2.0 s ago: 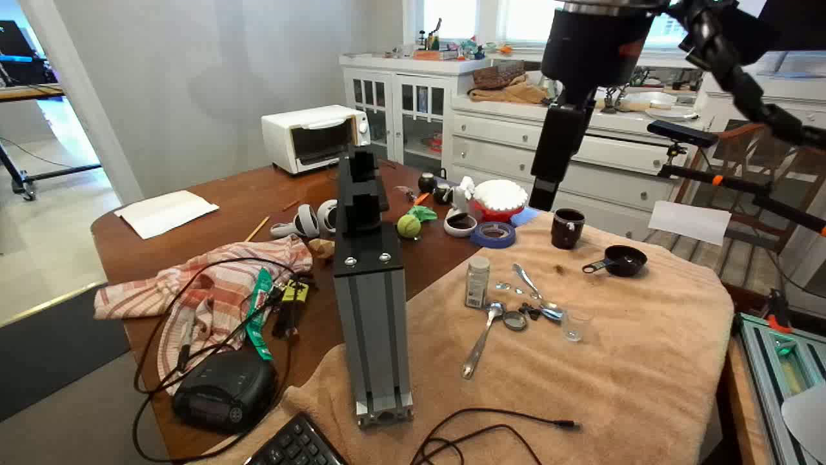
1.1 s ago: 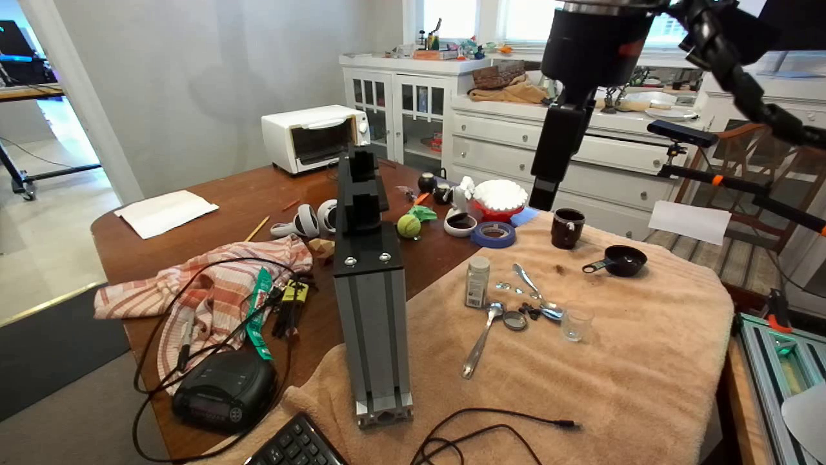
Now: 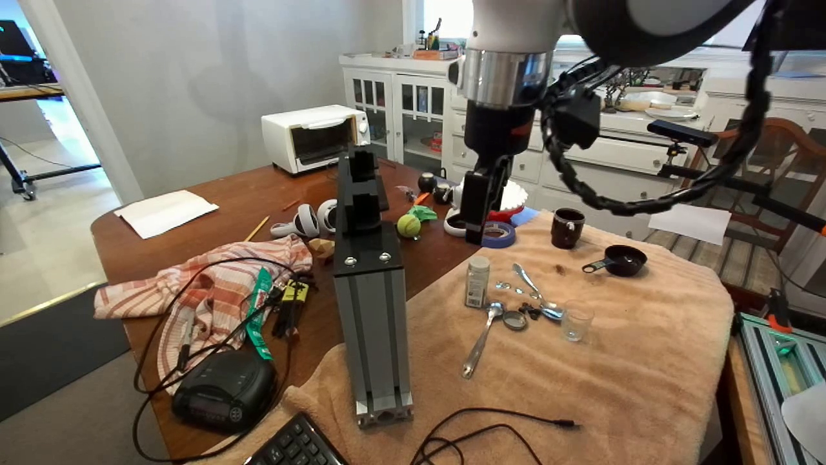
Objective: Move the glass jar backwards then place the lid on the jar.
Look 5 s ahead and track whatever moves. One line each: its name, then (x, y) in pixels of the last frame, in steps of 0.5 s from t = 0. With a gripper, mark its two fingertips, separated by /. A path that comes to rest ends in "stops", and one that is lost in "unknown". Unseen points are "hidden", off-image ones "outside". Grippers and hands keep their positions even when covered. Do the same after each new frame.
glass spice jar with label: (476, 282) (476, 282) (476, 282) (476, 282) (476, 282) (476, 282) (476, 282) (475, 278) (467, 259) (460, 240) (454, 231)
gripper: (492, 209)/(475, 240) (492, 233)/(472, 256) (495, 244)/(475, 266) (500, 235)/(486, 260) (496, 252)/(485, 280) (487, 259)/(477, 286) (488, 261)/(478, 285) (483, 275)/(474, 295) (481, 280)/(475, 293) (471, 242)/(460, 253) (461, 229)/(448, 238)

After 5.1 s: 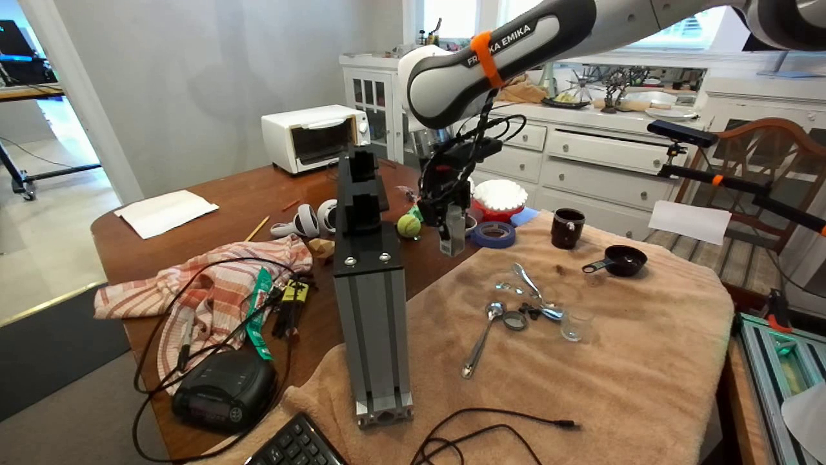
gripper: (461, 230)/(448, 239) (460, 238)/(446, 246) (459, 242)/(445, 249) (459, 243)/(445, 249) (454, 232)/(433, 242) (451, 204)/(425, 214) (455, 159)/(439, 170) (474, 165)/(467, 174) (492, 187)/(489, 198) (492, 191)/(490, 202) (524, 228)/(524, 242)

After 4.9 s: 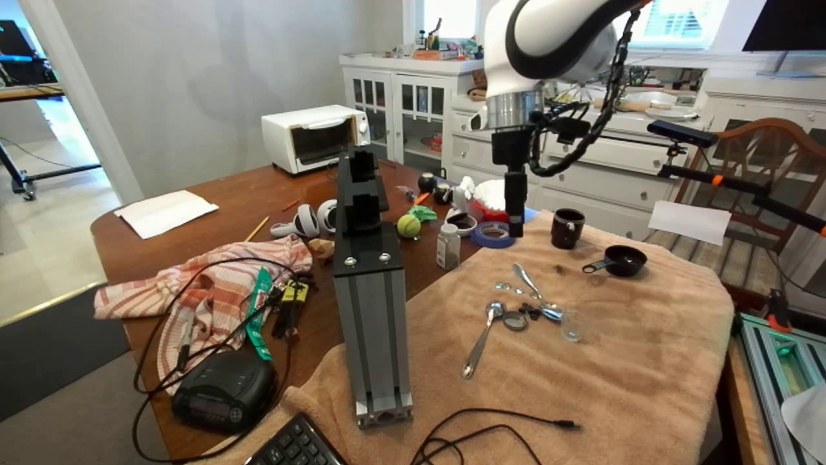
gripper: (517, 223)/(516, 236) (551, 266)/(547, 289) (557, 273)/(548, 305) (539, 285)/(529, 317) (527, 297)/(519, 329) (520, 301)/(513, 331) (518, 305)/(512, 330) (519, 309)/(513, 332) (519, 311)/(513, 331) stops

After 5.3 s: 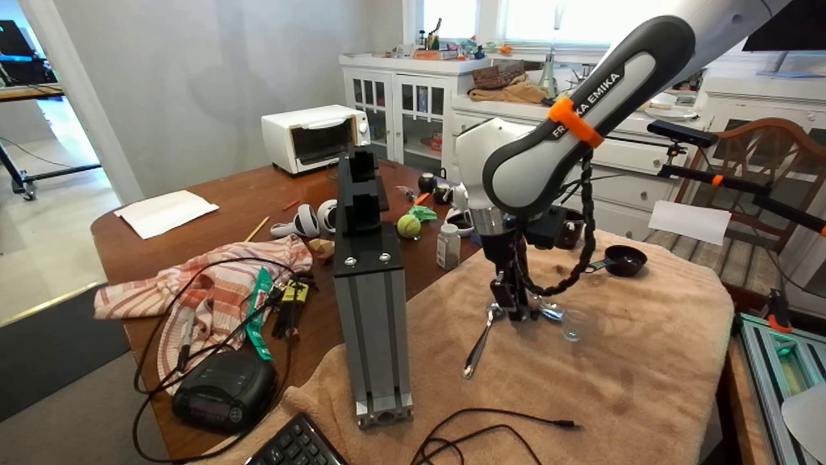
round metal lid: (519, 314) (508, 266) (499, 240) (494, 234) (484, 227) (467, 220) (454, 215) (453, 219) stops
gripper: (522, 304)/(517, 318) (515, 257)/(507, 268) (505, 236)/(495, 245) (510, 236)/(501, 246) (481, 212)/(474, 222) (466, 203)/(464, 211) (455, 205)/(453, 213) (456, 214)/(455, 223) stops

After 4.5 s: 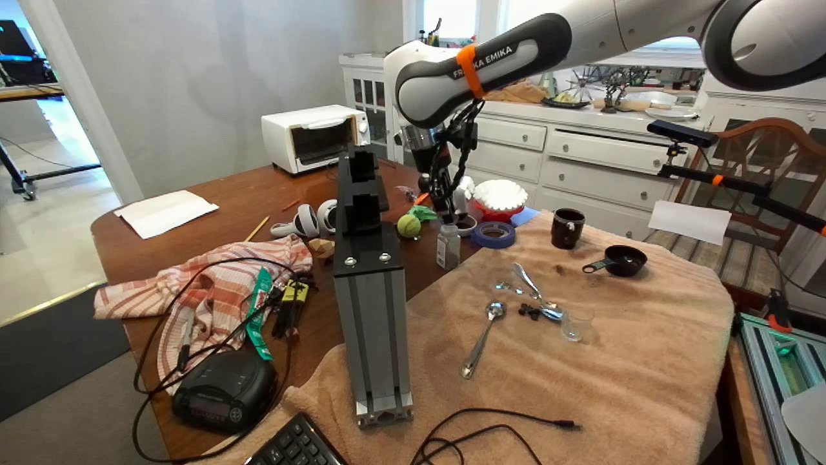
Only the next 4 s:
gripper: (452, 212)/(450, 221) (453, 213)/(453, 222) (452, 215)/(451, 223) (451, 216)/(451, 224) (450, 217)/(450, 225) (451, 217)/(451, 226) (451, 216)/(451, 226) (450, 209)/(449, 225) (448, 171)/(446, 186)

